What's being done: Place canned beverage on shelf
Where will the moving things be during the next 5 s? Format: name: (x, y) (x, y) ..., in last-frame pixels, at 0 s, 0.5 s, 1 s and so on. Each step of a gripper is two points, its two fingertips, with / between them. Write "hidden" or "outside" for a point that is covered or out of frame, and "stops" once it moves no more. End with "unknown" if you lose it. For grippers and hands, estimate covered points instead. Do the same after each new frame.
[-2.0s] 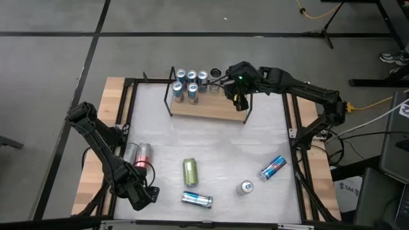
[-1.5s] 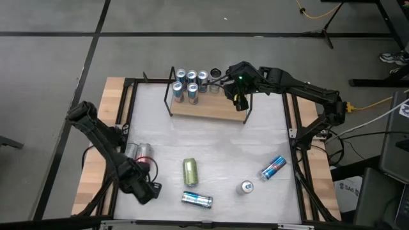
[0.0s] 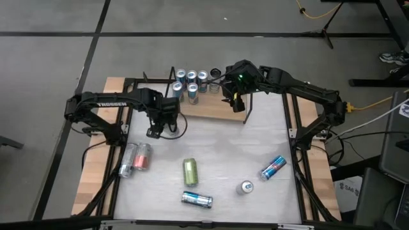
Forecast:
silver can with black lid: (170, 127) (166, 131) hidden hidden hidden hidden hidden (171, 140) stops
robot's left gripper: (166, 119)/(163, 129) (167, 126)/(159, 134) (165, 126)/(156, 133) (160, 123)/(151, 129) (162, 123)/(153, 130) (168, 124)/(158, 133) (169, 122)/(160, 134) (175, 131)/(172, 146) (178, 135)/(172, 149) (181, 139)/(172, 151) (177, 141)/(172, 155)

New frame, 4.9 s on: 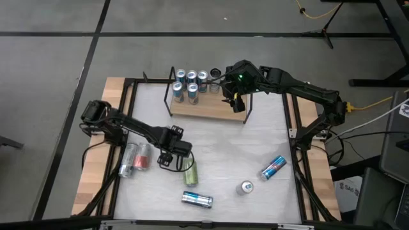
silver can with black lid: (171, 140) (171, 140) (171, 140) (171, 140) (173, 139) (175, 140) (177, 140) (184, 139) (196, 135) (208, 132) (215, 130)
robot's left gripper: (178, 140)/(172, 154) (176, 144)/(172, 158) (180, 141)/(177, 155) (174, 142)/(171, 156) (179, 143)/(174, 158) (184, 139)/(179, 153) (182, 140)/(177, 152) (186, 143)/(183, 152) (212, 127)/(212, 137) (224, 117)/(223, 126) (225, 125)/(222, 132)
robot's right gripper: (222, 100)/(220, 85) (222, 100)/(220, 85) (222, 100)/(220, 85) (222, 100)/(220, 85) (222, 100)/(220, 85) (222, 100)/(220, 85) (222, 100)/(220, 85) (222, 100)/(220, 85) (229, 99)/(227, 83) (232, 105)/(230, 89) (231, 121)/(224, 106)

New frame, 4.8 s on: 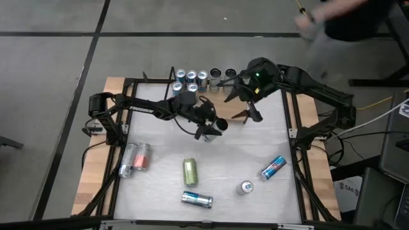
silver can with black lid: (215, 130) (215, 131) (215, 132) (215, 133) (215, 135) (215, 132) (215, 131) (216, 130) (222, 128) (228, 126) (233, 129)
robot's left gripper: (224, 125)/(222, 133) (226, 124)/(222, 131) (225, 129)/(221, 135) (225, 129)/(221, 135) (225, 129)/(221, 135) (227, 125)/(223, 133) (227, 124)/(223, 133) (225, 123)/(218, 133) (222, 111)/(216, 121) (205, 97)/(204, 112) (187, 97)/(187, 113)
robot's right gripper: (232, 117)/(225, 102) (228, 128)/(220, 113) (225, 134)/(216, 119) (224, 137)/(214, 123) (222, 135)/(214, 125) (221, 134)/(213, 124) (222, 135)/(215, 125) (224, 133)/(217, 123) (229, 129)/(224, 118) (228, 126)/(232, 116) (231, 128)/(239, 122)

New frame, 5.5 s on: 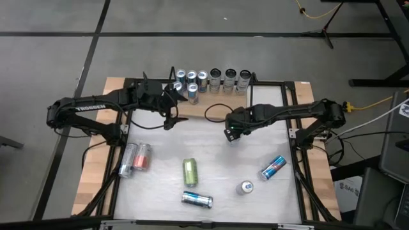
robot's right gripper: (234, 133)/(244, 129) (231, 134)/(242, 129) (229, 134)/(241, 129) (225, 133)/(237, 128) (224, 126)/(235, 118) (225, 131)/(231, 119) (228, 134)/(232, 121) (228, 135)/(232, 121) (228, 135)/(232, 122) (227, 136)/(231, 122) (228, 139)/(231, 125)

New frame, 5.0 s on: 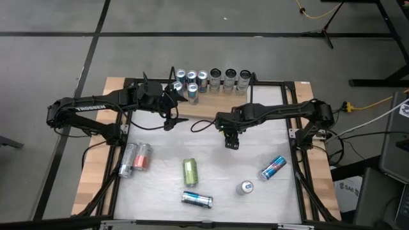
silver can with black lid: hidden hidden (232, 114) (235, 107) (240, 96) stops
robot's right gripper: (228, 139)/(231, 125) (228, 136)/(230, 127) (228, 127)/(230, 117) (237, 99)/(239, 90) (241, 93)/(245, 84) (240, 96)/(243, 87) (241, 96)/(244, 85) (241, 96)/(244, 85) (239, 89)/(243, 77) (234, 87)/(238, 75) (227, 116)/(228, 102)

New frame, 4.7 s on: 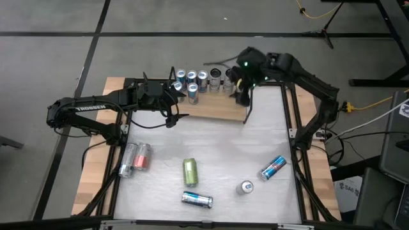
robot's left gripper: (187, 96)/(189, 114) (186, 97)/(190, 113) (186, 97)/(190, 113) (187, 102)/(190, 117) (188, 112)/(191, 127) (188, 113)/(191, 129) (188, 117)/(190, 134) stops
robot's right gripper: (230, 96)/(232, 83) (229, 129)/(231, 115) (231, 155)/(233, 139) (242, 177)/(240, 160) (255, 190)/(244, 176) (253, 188)/(239, 183) (252, 188)/(237, 183) (255, 189)/(241, 183) (260, 187)/(246, 179) (253, 188)/(239, 182) (254, 190)/(240, 184)

